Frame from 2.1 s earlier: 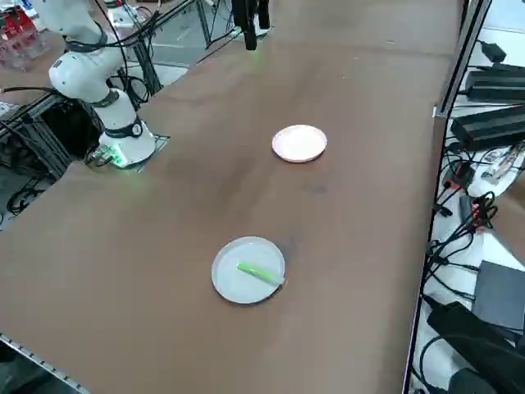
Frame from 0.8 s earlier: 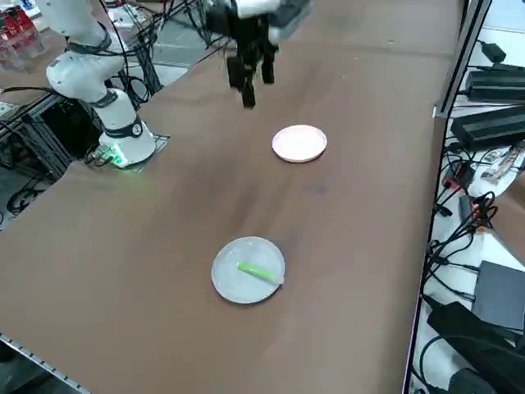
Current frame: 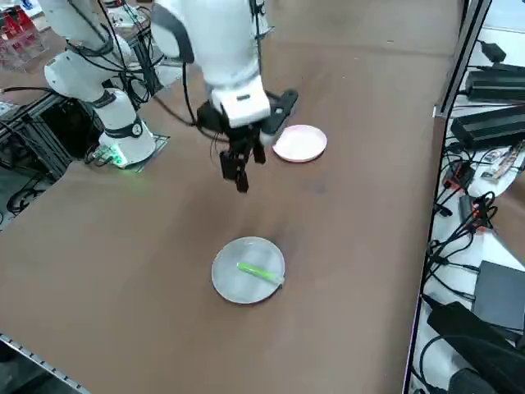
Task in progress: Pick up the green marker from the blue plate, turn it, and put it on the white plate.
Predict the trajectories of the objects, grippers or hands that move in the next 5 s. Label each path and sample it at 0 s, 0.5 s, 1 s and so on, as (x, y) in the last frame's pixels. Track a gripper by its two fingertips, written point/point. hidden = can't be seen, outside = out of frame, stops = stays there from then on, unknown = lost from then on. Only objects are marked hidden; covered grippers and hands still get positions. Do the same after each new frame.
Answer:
green marker: (261, 273) (261, 273) (261, 273) (261, 273) (261, 273) (261, 273) (261, 273) (261, 273) (261, 273) (262, 273) (266, 263)
gripper: (243, 190)/(261, 162) (240, 224)/(257, 197) (243, 243)/(260, 216) (243, 252)/(260, 225) (245, 260)/(261, 233) (248, 266)/(263, 241) (253, 276)/(268, 252) (256, 282)/(268, 259) (253, 284)/(264, 265) (255, 282)/(262, 270) (258, 279)/(261, 274)

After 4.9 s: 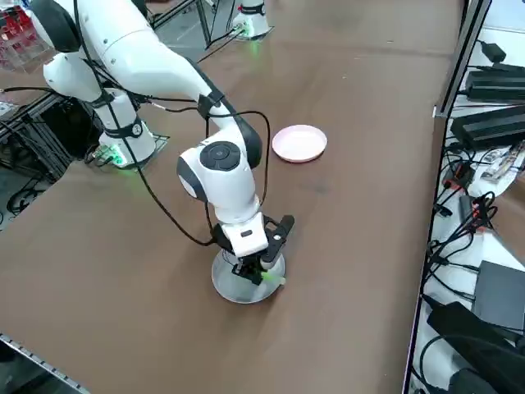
green marker: (262, 273) (276, 232) (290, 190) (304, 149) (307, 141) (310, 133) (310, 130) (305, 131) (302, 136) (300, 141) (300, 142)
gripper: (258, 279)/(261, 274) (259, 268)/(261, 263) (274, 206)/(277, 202) (299, 151)/(303, 148) (311, 124)/(316, 122) (310, 128)/(315, 128) (308, 130)/(312, 130) (304, 131)/(308, 132) (302, 137)/(306, 138) (299, 139)/(304, 140) (298, 141)/(303, 142)

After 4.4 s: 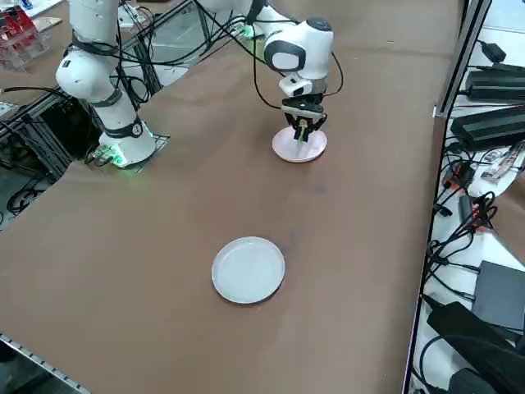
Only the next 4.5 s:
gripper: (300, 139)/(304, 140) (298, 141)/(303, 142) (293, 140)/(306, 143) (289, 135)/(313, 139) (294, 120)/(321, 120) (299, 107)/(328, 100) (298, 114)/(323, 97) (278, 113)/(299, 92) (261, 79)/(283, 59) (241, 60)/(263, 41)

